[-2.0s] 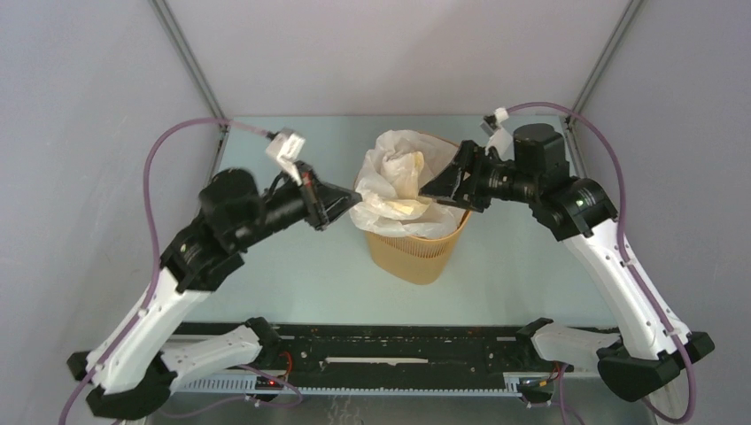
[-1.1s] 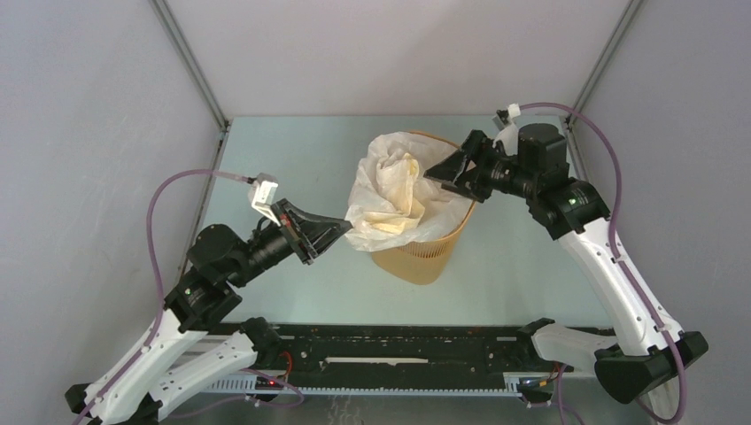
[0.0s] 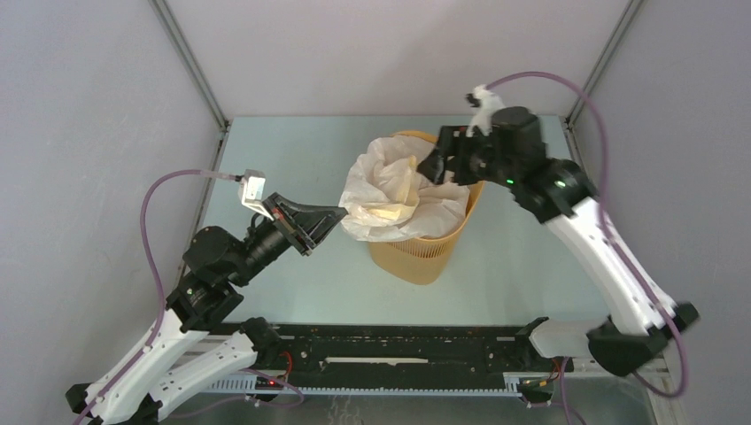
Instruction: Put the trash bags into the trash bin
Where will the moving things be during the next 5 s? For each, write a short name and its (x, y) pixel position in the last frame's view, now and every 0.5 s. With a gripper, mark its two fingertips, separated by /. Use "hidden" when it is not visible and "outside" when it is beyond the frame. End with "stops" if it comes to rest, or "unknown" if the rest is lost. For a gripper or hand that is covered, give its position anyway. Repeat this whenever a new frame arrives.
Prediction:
robot's left gripper: (347, 207)/(347, 207) (351, 200)/(351, 200) (351, 197)/(351, 197) (333, 217)/(347, 228) (295, 151)/(314, 161) (397, 188)/(398, 188) (372, 172)/(372, 172) (378, 151)/(378, 151) (369, 146)/(369, 146) (333, 174)/(341, 157) (351, 192)/(372, 176)
robot's right gripper: (421, 166)/(448, 164) (420, 173)/(437, 180) (403, 187)/(408, 198) (405, 168)/(405, 168) (407, 179)/(407, 179) (429, 148)/(430, 148) (439, 153)/(445, 163) (441, 180)/(448, 186) (437, 212)/(437, 212) (436, 216)/(436, 216) (438, 218)/(438, 218)

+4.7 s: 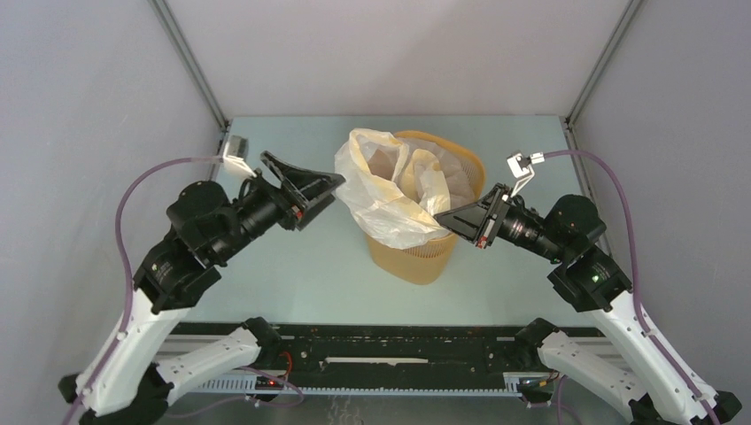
robot's left gripper: (337, 194)/(346, 176) (345, 186)/(375, 170) (344, 167)/(381, 154) (347, 144)/(388, 133) (364, 121)/(364, 121) (386, 126)/(386, 126) (369, 155)/(369, 155) (383, 150)/(383, 150) (380, 144)/(380, 144) (382, 139)/(382, 139) (372, 142)/(372, 142)
robot's right gripper: (434, 217)/(434, 217) (441, 223)/(441, 223) (443, 233)/(443, 233) (445, 237)/(445, 237) (455, 215)/(455, 215) (460, 167)/(460, 167) (457, 208)/(457, 208) (456, 193)/(475, 190) (442, 209)/(454, 200) (396, 218)/(402, 215) (395, 212)/(417, 202)

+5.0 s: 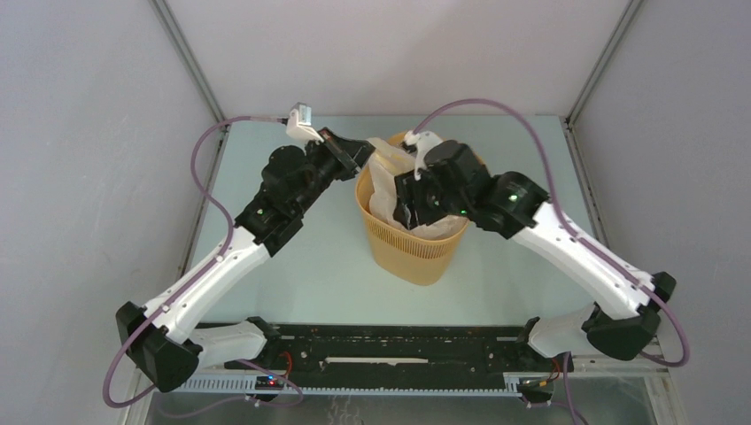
translucent white trash bag: (414, 193) (414, 195) (414, 197) (414, 198) (414, 201) (413, 207) (410, 209) (410, 209) (411, 209) (412, 209) (419, 210)
robot's left gripper: (374, 142)/(374, 142) (367, 145)/(367, 145) (363, 147)/(363, 147) (354, 176)/(354, 176) (351, 202)/(351, 202) (351, 216)/(351, 216) (326, 232)/(348, 222) (304, 201)/(333, 209) (330, 188)/(355, 217) (340, 185)/(349, 195) (346, 182)/(346, 182)
robot's right gripper: (396, 216)/(415, 207) (466, 187)/(494, 182) (452, 204)/(465, 203) (468, 215)/(468, 215) (474, 244)/(474, 244) (477, 253)/(477, 253) (473, 254)/(494, 251) (457, 218)/(479, 200) (435, 214)/(450, 192) (426, 193)/(430, 188) (482, 197)/(482, 197)

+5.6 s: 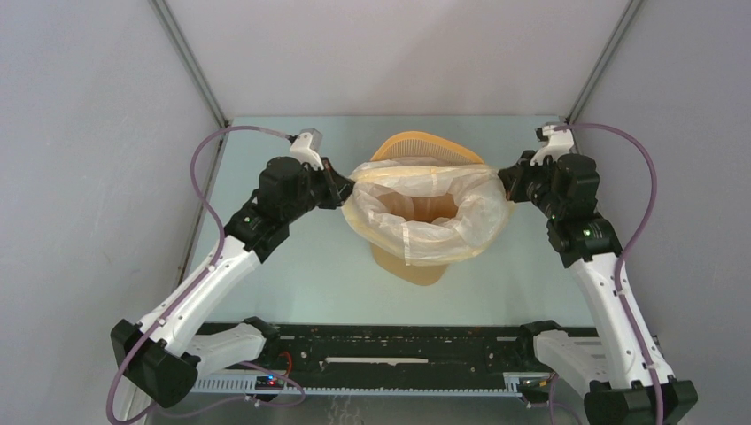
translucent white trash bag: (426, 210) (422, 206) (420, 202) (416, 200) (411, 198) (409, 198) (408, 201) (405, 203) (405, 204) (405, 204) (402, 198)
orange plastic trash bin: (418, 208) (418, 208) (418, 208) (414, 209) (411, 210) (408, 211) (407, 212) stops
robot's left gripper: (356, 184)/(356, 184) (362, 190)/(362, 190) (366, 187)/(366, 187) (363, 184)/(363, 184) (368, 180)/(368, 180) (364, 194)/(364, 194) (357, 213)/(357, 213) (341, 215)/(349, 209) (322, 229)/(337, 212) (324, 246)/(337, 228) (325, 252)/(337, 234)
robot's right gripper: (501, 171)/(501, 171) (480, 159)/(482, 159) (464, 167)/(466, 168) (454, 169)/(457, 171) (457, 185)/(461, 188) (454, 184)/(459, 187) (451, 198)/(456, 200) (456, 186)/(471, 197) (482, 218)/(502, 230) (432, 282)/(448, 276) (414, 257)/(431, 251)

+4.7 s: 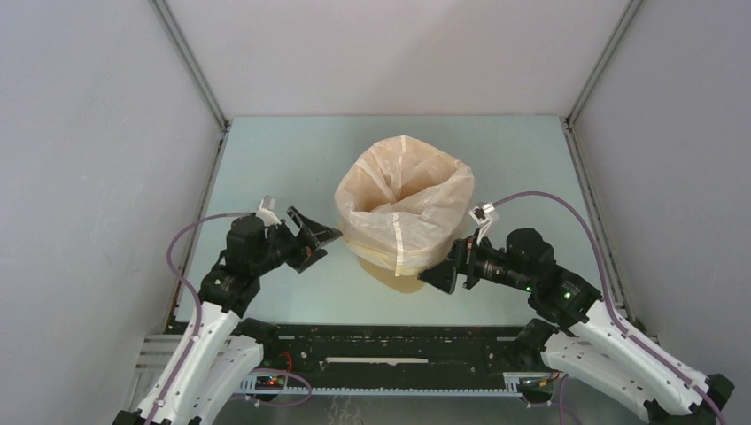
robot's left gripper: (326, 250)/(339, 232) (324, 253)/(337, 236) (326, 252)/(339, 234) (336, 246)/(342, 236) (344, 240)/(344, 239) (347, 243)/(349, 240) (362, 250)/(364, 246) (358, 254)/(360, 250) (354, 261)/(357, 258) (346, 264)/(351, 259) (340, 261)/(346, 255)
robot's right gripper: (418, 274)/(436, 265) (417, 254)/(430, 250) (425, 259)/(425, 259) (424, 273)/(424, 273) (428, 278)/(429, 278) (459, 237)/(480, 232) (400, 190)/(422, 185) (420, 209)/(442, 202) (381, 185)/(404, 179) (383, 192)/(408, 186) (387, 223)/(411, 215)

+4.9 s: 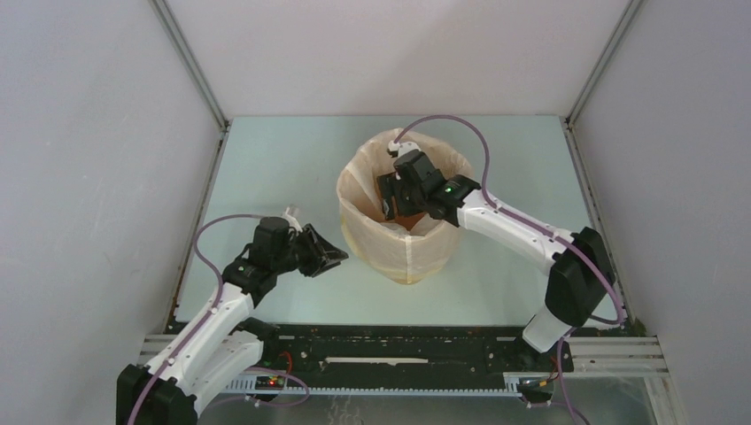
translucent white trash bag: (405, 205) (406, 206) (403, 208) (402, 206) (403, 203) (400, 202) (401, 204) (402, 203) (443, 166) (471, 139) (473, 137)
orange plastic trash bin: (405, 207) (406, 207) (403, 209) (402, 209) (403, 206) (400, 205) (401, 208) (402, 206) (442, 172) (470, 147) (472, 146)
robot's left gripper: (340, 260)/(346, 255) (337, 257)/(344, 252) (334, 256)/(342, 249) (331, 256)/(344, 245) (326, 263)/(342, 251) (332, 260)/(348, 248) (332, 258)/(348, 246) (342, 250)/(356, 237) (374, 214)/(387, 199) (383, 162)/(397, 145) (253, 153)/(270, 158)
robot's right gripper: (386, 209)/(411, 201) (385, 238)/(408, 229) (387, 245)/(411, 235) (385, 218)/(409, 208) (387, 233)/(411, 222) (382, 231)/(408, 221) (383, 251)/(408, 241) (385, 194)/(414, 184) (479, 192)/(514, 188) (519, 215)/(553, 217) (503, 155)/(535, 153)

